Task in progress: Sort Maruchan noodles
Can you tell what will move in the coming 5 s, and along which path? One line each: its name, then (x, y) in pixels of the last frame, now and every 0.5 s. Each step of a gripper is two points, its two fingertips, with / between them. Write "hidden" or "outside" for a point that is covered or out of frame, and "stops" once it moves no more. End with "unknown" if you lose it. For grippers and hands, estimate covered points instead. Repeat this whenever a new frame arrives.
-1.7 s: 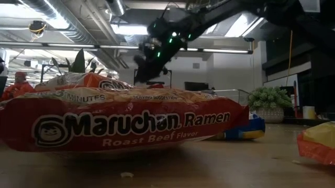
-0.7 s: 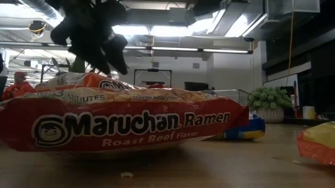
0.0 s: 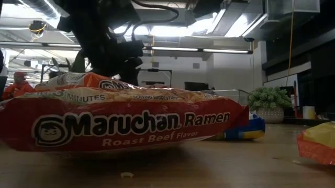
red and white ramen packet: hidden hidden (154, 85) (154, 54) (158, 46) (160, 64) (160, 76) (158, 86) (155, 94) stops
robot's left gripper: (140, 101)/(125, 112) (143, 99)/(135, 106) (141, 92)/(136, 95) (139, 46)/(138, 46) (147, 43)/(152, 38) (150, 60)/(156, 56) (151, 72)/(157, 69) (151, 82)/(158, 79) (148, 85)/(160, 80) (150, 53)/(158, 40) (143, 27)/(147, 10)
robot's right gripper: (194, 11)/(196, 16) (195, 12)/(197, 17) (196, 12)/(198, 17) (196, 12)/(198, 17) (197, 13)/(199, 18) (197, 13)/(199, 18) (197, 13)/(199, 19) (197, 13)/(199, 19) (200, 12)/(201, 19) (220, 4)/(218, 16) outside

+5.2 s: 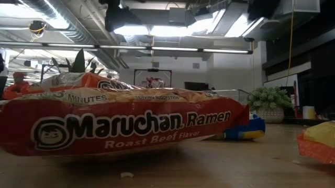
blue ramen packet: (233, 127) (233, 127) (233, 127) (233, 127) (234, 126) (235, 125) (234, 123) (222, 104) (203, 73) (205, 25) (207, 14)
robot's left gripper: (142, 22)/(144, 2) (139, 17)/outside (148, 39)/(153, 18) (155, 75)/(162, 55) (154, 105)/(162, 87) (155, 106)/(163, 89) (154, 105)/(163, 87) (162, 64)/(167, 39) (162, 30)/(165, 6) (167, 15)/outside (166, 23)/(169, 0)
robot's right gripper: outside/(249, 16) (233, 76)/(245, 91) (231, 101)/(244, 116) (219, 104)/(241, 129) (208, 108)/(230, 132) (204, 113)/(223, 134) (213, 123)/(216, 126) (211, 117)/(212, 118) (200, 63)/(200, 63) (207, 19)/(207, 19) (212, 9)/(212, 9)

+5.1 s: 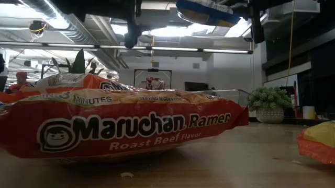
blue ramen packet: (208, 11) (200, 21) (195, 21) (176, 12) (176, 19) (176, 22) (173, 25) (151, 38) (126, 58) (114, 82) hidden
robot's left gripper: (166, 25)/(169, 0) (169, 31)/(173, 0) (170, 26)/outside (171, 31)/(176, 1) (171, 29)/(175, 6) (172, 26)/(174, 11) (171, 25)/(174, 12) (154, 40)/(158, 31) (124, 60)/(130, 57) (113, 72)/(120, 72) (107, 85)/(116, 82)
robot's right gripper: (212, 9)/(212, 9) (206, 17)/(206, 17) (200, 19)/(200, 19) (183, 11)/(183, 11) (181, 12)/(181, 12) (180, 9)/(181, 12) outside/(184, 11) outside/(196, 6) outside/(198, 11) (196, 4)/(200, 16) (197, 7)/(201, 19)

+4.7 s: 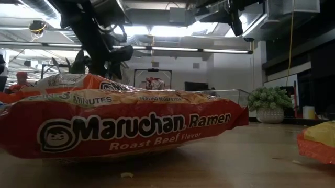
red roast beef ramen packet: (121, 126) (121, 126) (121, 126) (121, 126) (121, 126) (121, 126) (121, 126) (121, 126) (129, 127) (142, 128) (155, 129)
orange ramen packet: (81, 91) (81, 91) (81, 91) (81, 91) (81, 91) (81, 91) (81, 91) (81, 91) (86, 90) (95, 86) (104, 83)
robot's left gripper: (113, 81)/(121, 79) (106, 84)/(116, 81) (93, 92)/(103, 89) (91, 100)/(105, 97) (91, 101)/(109, 97) (96, 84)/(112, 77) (97, 48)/(109, 31) (59, 67)/(71, 52) (29, 110)/(46, 90) (24, 133)/(45, 111) (37, 138)/(56, 114)
robot's right gripper: (196, 5)/(200, 17) (197, 7)/(201, 19) (197, 8)/(201, 19) (197, 9)/(201, 20) (198, 12)/(202, 22) (199, 14)/(203, 24) (198, 18)/(202, 28) (182, 35)/(186, 46) (179, 31)/(183, 43) (179, 29)/(183, 42) (181, 23)/(184, 37)

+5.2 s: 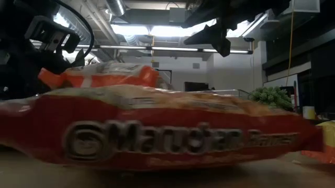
red roast beef ramen packet: (160, 130) (184, 132) (178, 132) (172, 132) stops
orange ramen packet: (107, 82) (128, 82) (140, 84) (165, 92) stops
blue ramen packet: hidden (50, 131) (63, 95) (98, 64) (128, 42) (130, 48) (123, 61) (122, 67) (122, 72) (119, 76) (114, 79)
robot's left gripper: (44, 137)/(57, 119) (65, 114)/(66, 113) (88, 84)/(88, 84) (110, 48)/(110, 48) (126, 27)/(126, 27) (124, 36)/(124, 36) (127, 51)/(127, 51) (118, 47)/(118, 47) (118, 65)/(118, 65) (118, 59)/(118, 59) (115, 71)/(115, 71)
robot's right gripper: (181, 23)/(184, 37) (181, 24)/(184, 38) (181, 24)/(185, 38) (181, 25)/(185, 38) (181, 26)/(185, 39) (180, 29)/(185, 41) stops

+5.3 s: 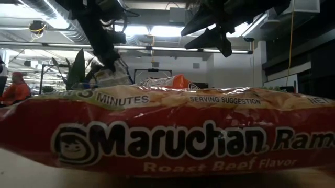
red roast beef ramen packet: (172, 132) (172, 132) (172, 132) (172, 132) (172, 132) (171, 132) (171, 132) (171, 132) (171, 132) (171, 132) (136, 132)
blue ramen packet: (113, 80) (105, 94) (103, 95) (102, 95) (102, 96) (102, 96) (102, 96) (102, 96) (102, 96) (102, 96) hidden
robot's left gripper: (114, 71)/(114, 71) (114, 78)/(114, 78) (124, 81)/(124, 81) (129, 83)/(130, 82) (129, 82)/(132, 82) (137, 27)/(139, 20) (128, 6)/outside (127, 21)/(129, 7) (136, 16)/outside (138, 13)/outside (138, 13)/outside
robot's right gripper: (180, 31)/(185, 42) (180, 31)/(185, 42) (180, 31)/(185, 42) (180, 30)/(185, 42) (180, 29)/(185, 41) (211, 53)/(213, 64) (329, 46)/(310, 66) outside outside outside (302, 110)/(331, 129)

